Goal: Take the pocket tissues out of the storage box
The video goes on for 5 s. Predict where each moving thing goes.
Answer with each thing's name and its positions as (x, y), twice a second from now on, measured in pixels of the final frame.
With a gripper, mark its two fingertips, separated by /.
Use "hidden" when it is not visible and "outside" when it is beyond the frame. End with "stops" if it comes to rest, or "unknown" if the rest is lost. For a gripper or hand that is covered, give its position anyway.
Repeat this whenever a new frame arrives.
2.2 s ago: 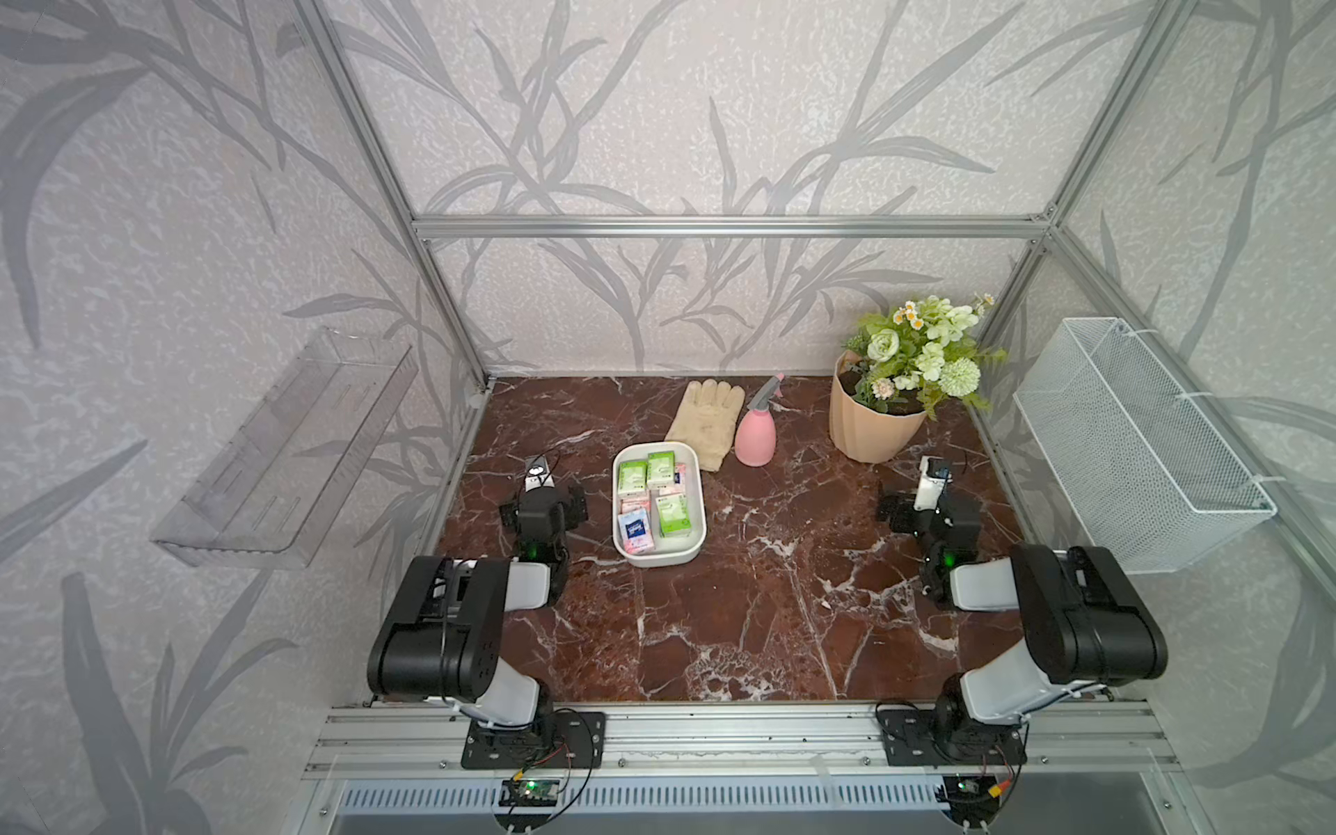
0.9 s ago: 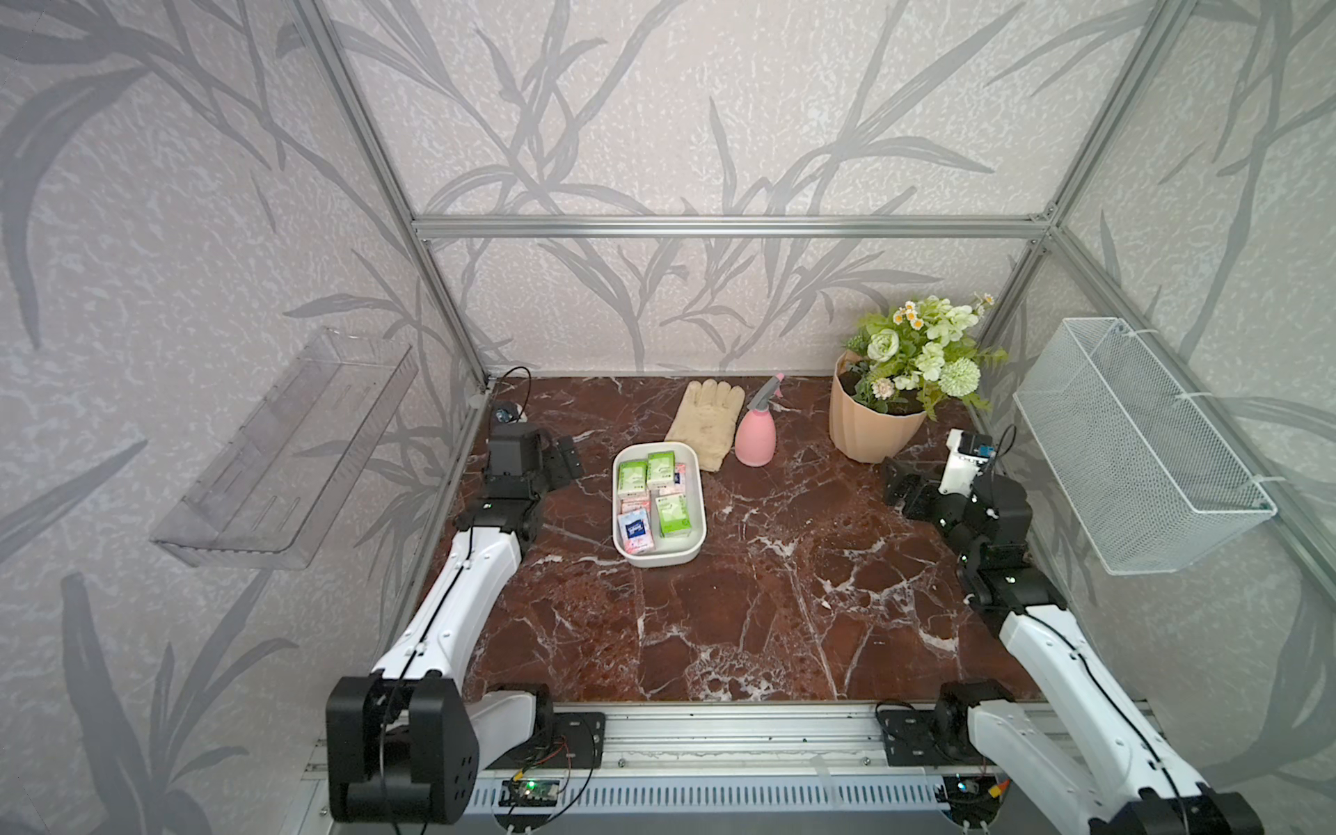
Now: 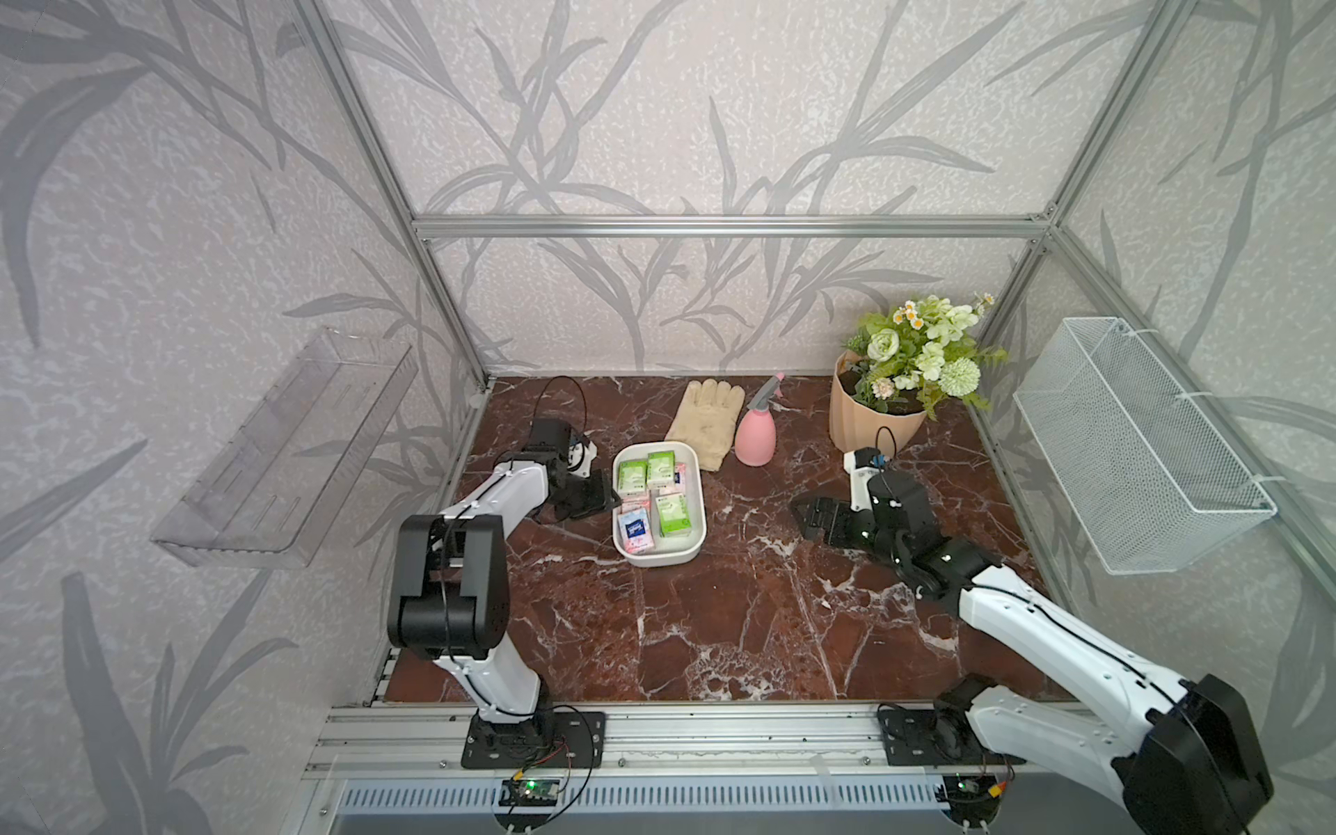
white storage box: (658, 503) (661, 503) (696, 507) (728, 509) stops
pink tissue pack: (635, 530) (638, 530) (673, 534) (705, 536) (714, 534) stops
blue and pink tissue pack: (635, 514) (638, 514) (673, 517) (704, 519) (712, 518) (712, 518) hidden hidden hidden hidden hidden
green tissue pack: (672, 514) (676, 514) (711, 518) (743, 521) (751, 520) stops
robot's left gripper: (604, 508)/(619, 502) (619, 504)/(622, 503) (659, 510)/(662, 509) (694, 507)/(697, 506) (667, 500)/(695, 493) (665, 504)/(713, 502) (685, 513)/(733, 511) (698, 529)/(734, 526) (697, 533)/(731, 530) stops
robot's right gripper: (792, 505)/(835, 511) (794, 503)/(838, 509) (792, 502)/(836, 510) (790, 502)/(835, 511) (797, 503)/(844, 513) (814, 504)/(864, 517) (830, 505)/(880, 521) (841, 511)/(892, 529) stops

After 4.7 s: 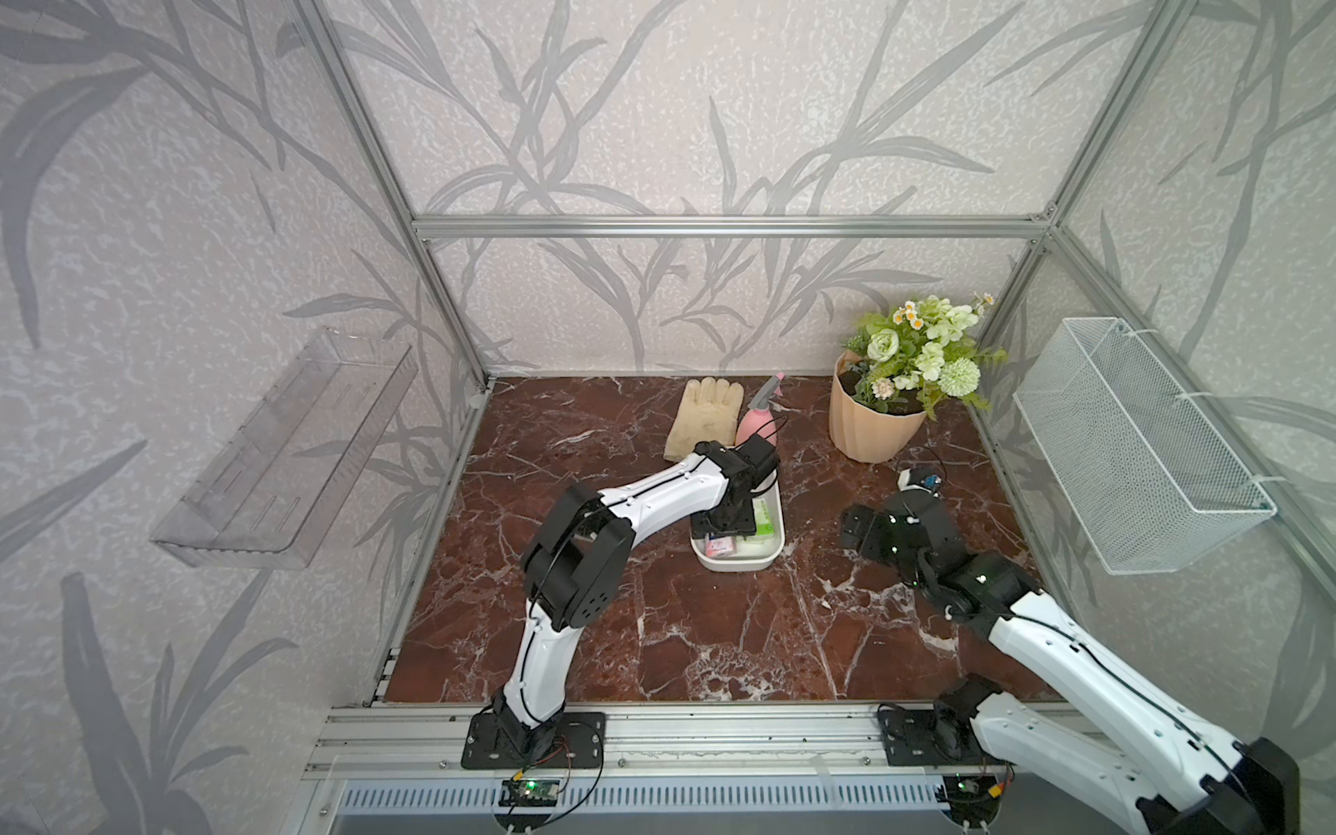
pink tissue pack: (718, 536) (722, 541) (722, 539) (674, 524) (645, 580) stops
robot's left gripper: (706, 533)/(739, 531) (701, 535)/(738, 534) (712, 530)/(738, 531) (663, 513)/(691, 511) (635, 569)/(662, 568) (640, 578)/(670, 577) (628, 566)/(678, 565) (647, 510)/(701, 509) (703, 504)/(744, 508) (699, 512)/(732, 516) (699, 520)/(728, 524)

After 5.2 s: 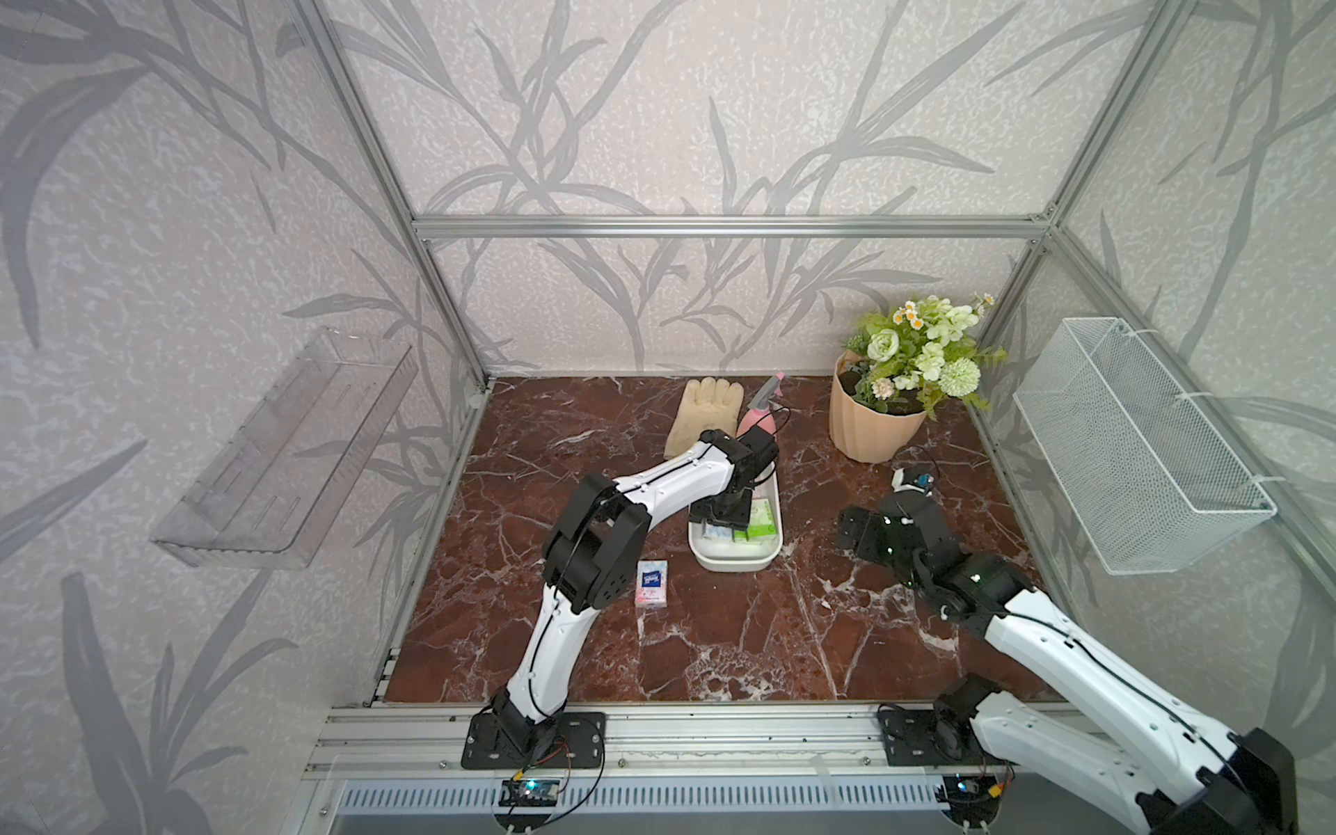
blue and pink tissue pack: (716, 522) (720, 520) hidden hidden hidden (696, 588) (709, 593) stops
robot's left gripper: (701, 519)/(730, 524) (702, 524)/(732, 529) (711, 521)/(725, 523) (715, 499)/(728, 500) (694, 543)/(707, 543) (697, 589)/(710, 585) (710, 595)/(723, 591) (709, 596)/(729, 590) (687, 589)/(723, 582) (652, 557)/(697, 549) (619, 543)/(671, 535)
robot's right gripper: (840, 515)/(893, 532) (838, 518)/(891, 532) (834, 517)/(887, 531) (833, 517)/(886, 531) (833, 519)/(886, 533) (829, 523)/(881, 537) (829, 523)/(881, 536) (834, 523)/(886, 536) (837, 522)/(891, 535) (797, 520)/(854, 526) (736, 511)/(788, 509)

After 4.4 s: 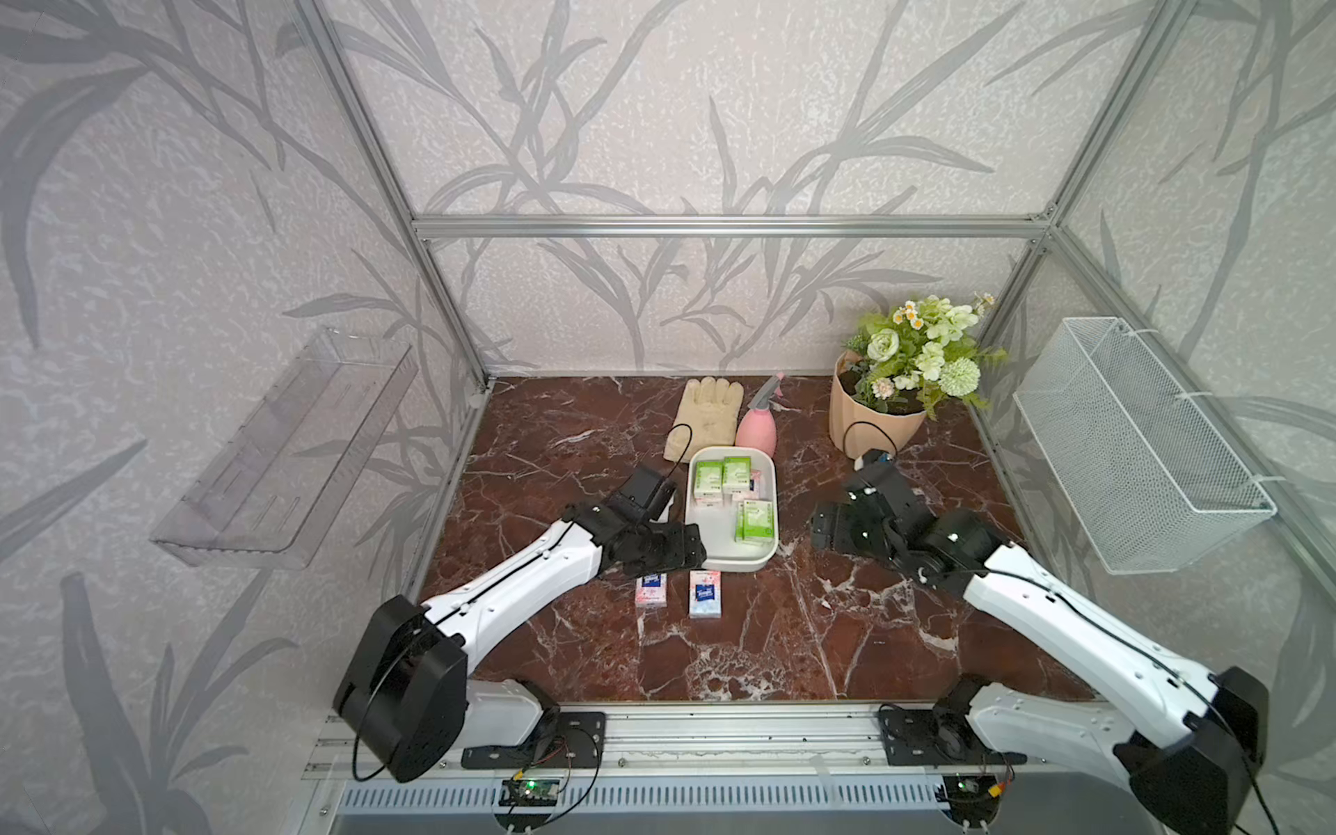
robot's left gripper: (662, 564)/(704, 557) (624, 540)/(676, 532) (613, 552)/(665, 543) stops
robot's right gripper: (811, 520)/(867, 529) (744, 512)/(796, 512) (732, 513)/(773, 509) (721, 521)/(756, 517) (708, 522)/(740, 516) (720, 514)/(763, 507) (723, 520)/(768, 518) (726, 528)/(770, 528) (733, 526)/(763, 527) (738, 518)/(764, 519) (777, 551)/(806, 551)

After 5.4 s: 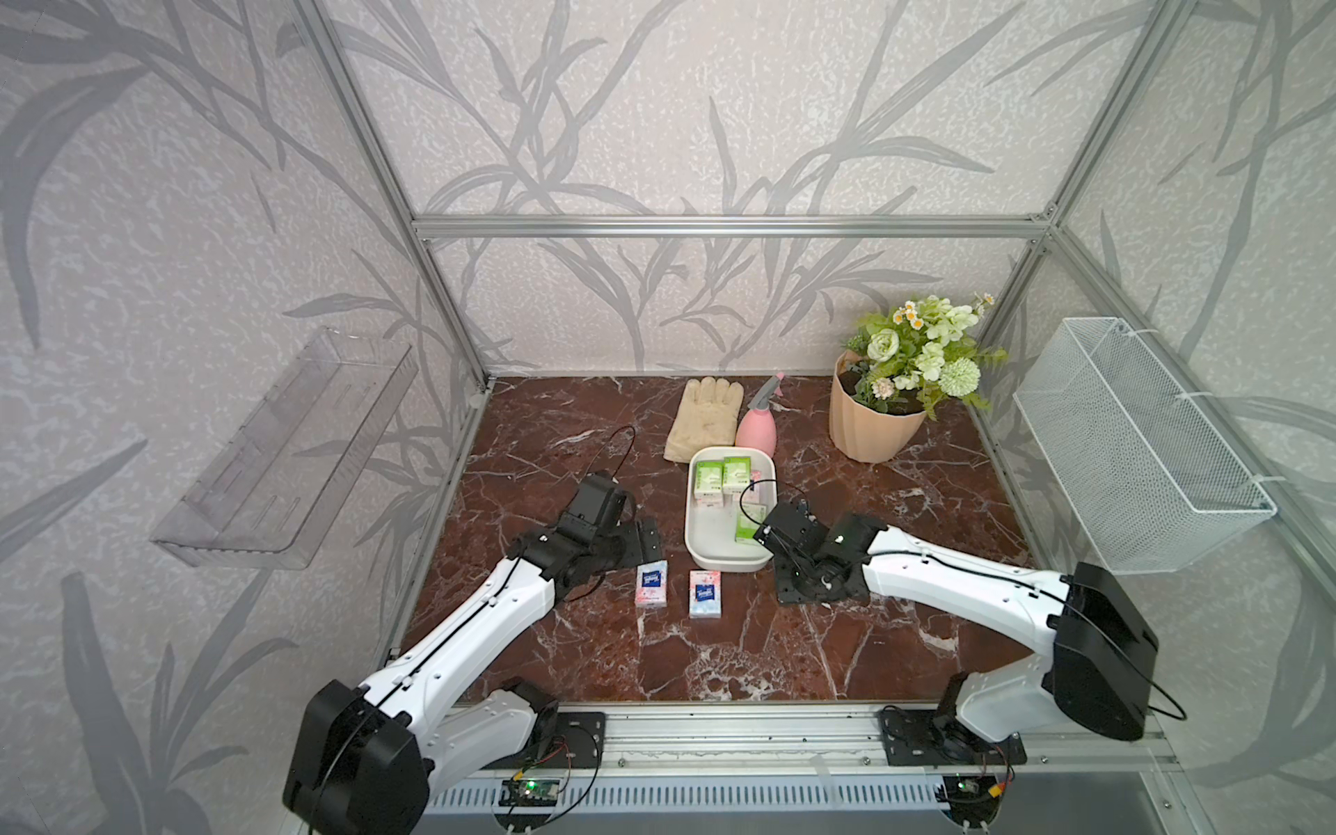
robot's left gripper: (606, 549)/(658, 538) (607, 546)/(658, 534) (614, 531)/(666, 520) (649, 516)/(697, 506) (699, 517)/(743, 513) (725, 520)/(764, 517) (731, 528)/(765, 525) (727, 531)/(767, 533) (734, 528)/(765, 534) (733, 524)/(758, 529) (745, 504)/(770, 504)
robot's right gripper: (781, 588)/(809, 587) (763, 599)/(791, 598) (759, 597)/(801, 593) (784, 548)/(832, 549) (824, 539)/(881, 552) (838, 533)/(894, 549) (845, 535)/(902, 552) (849, 540)/(906, 558) (848, 541)/(905, 559) (856, 538)/(913, 558) (893, 524)/(949, 553)

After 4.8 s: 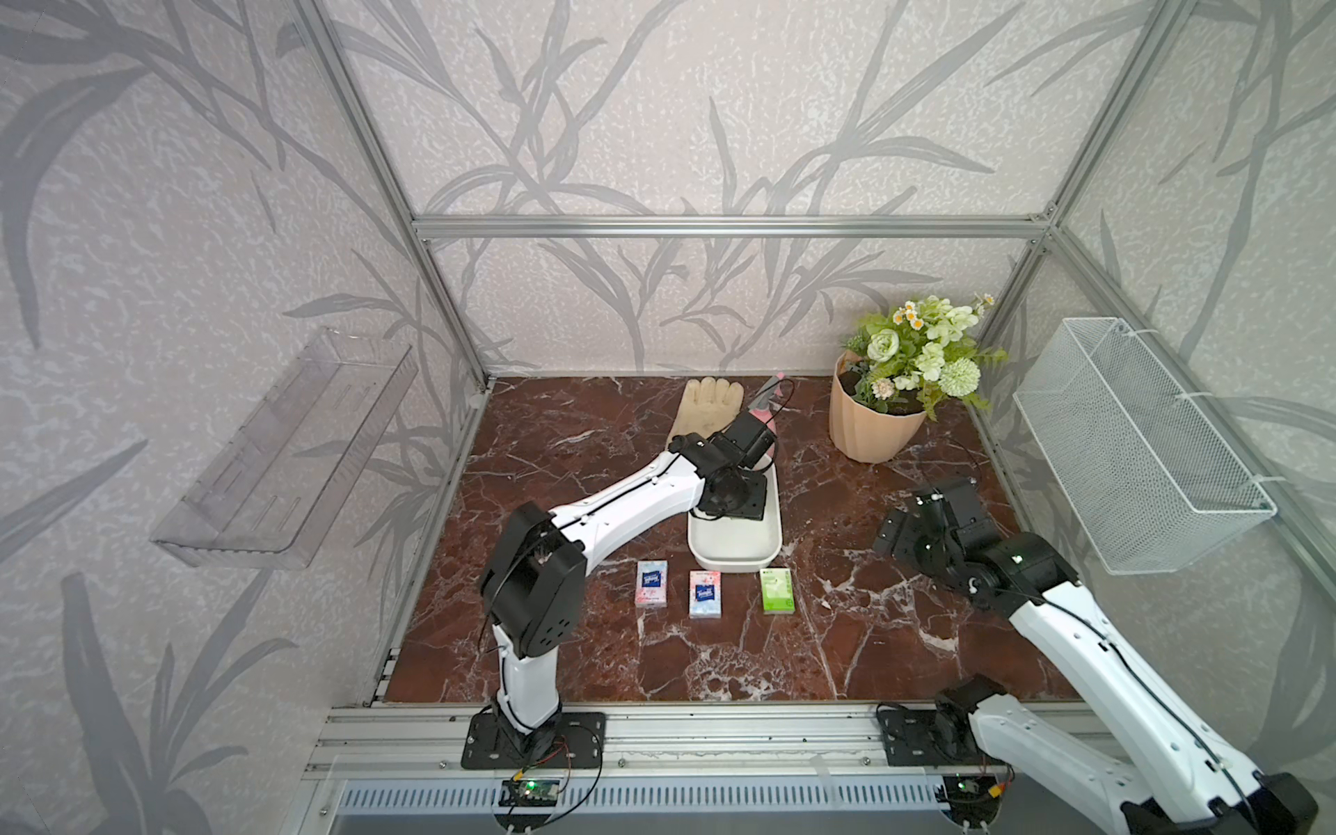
robot's left gripper: (734, 507)/(761, 509) (800, 532)/(825, 530) (828, 575)/(853, 571) (824, 594)/(852, 587) (814, 587)/(855, 580) (777, 521)/(826, 518) (716, 473)/(765, 470) (721, 462)/(764, 464) (725, 461)/(766, 464) (724, 460)/(761, 463) (717, 456)/(753, 457)
robot's right gripper: (880, 530)/(937, 557) (914, 510)/(972, 542) (941, 494)/(1003, 527) (944, 496)/(1008, 528) (943, 497)/(1007, 528) (919, 496)/(978, 523) (898, 506)/(953, 530) (893, 505)/(946, 529) stops

